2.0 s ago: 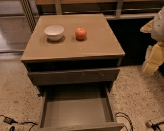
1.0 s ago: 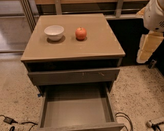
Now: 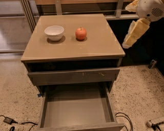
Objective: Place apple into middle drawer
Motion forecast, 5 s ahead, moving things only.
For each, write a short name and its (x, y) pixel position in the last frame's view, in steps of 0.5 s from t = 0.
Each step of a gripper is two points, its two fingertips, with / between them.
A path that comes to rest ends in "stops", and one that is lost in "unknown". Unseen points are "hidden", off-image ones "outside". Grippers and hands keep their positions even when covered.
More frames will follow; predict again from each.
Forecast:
robot gripper with yellow fingers: (125, 47)/(126, 8) (118, 44)/(123, 8) (112, 42)/(120, 8) (100, 41)/(112, 11) (91, 39)/(105, 14) (89, 37)/(101, 14) (88, 33)/(99, 14) (86, 33)/(97, 14) (80, 32)/(93, 15) (76, 34)/(89, 18) (75, 38)/(87, 21)

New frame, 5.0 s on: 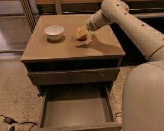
red apple: (81, 34) (81, 34) (81, 34) (81, 34) (81, 34) (81, 34) (81, 34) (83, 32) (88, 29) (97, 28) (104, 31)
robot gripper with yellow fingers: (75, 38)/(87, 21) (74, 39)/(86, 23) (74, 38)/(85, 24) (75, 37)/(83, 26) (77, 36)/(81, 28) (76, 36)/(81, 28) (76, 36)/(81, 28) (78, 35)/(83, 26) (83, 31)/(88, 24) (91, 31)/(97, 22) (98, 35)/(103, 25)

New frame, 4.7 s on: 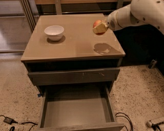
red apple: (100, 27) (106, 33) (106, 37) (99, 46) (91, 64) (87, 77) (85, 82) (80, 91) (76, 101) (77, 105) (80, 105)
robot gripper with yellow fingers: (94, 31)/(99, 22) (100, 37)/(105, 27) (100, 41)/(106, 30) (93, 50)/(99, 39) (84, 69)/(91, 58) (80, 83)/(88, 71) (78, 87)/(86, 75) (75, 96)/(82, 84) (71, 106)/(78, 95) (72, 110)/(79, 99) (75, 110)/(81, 99)

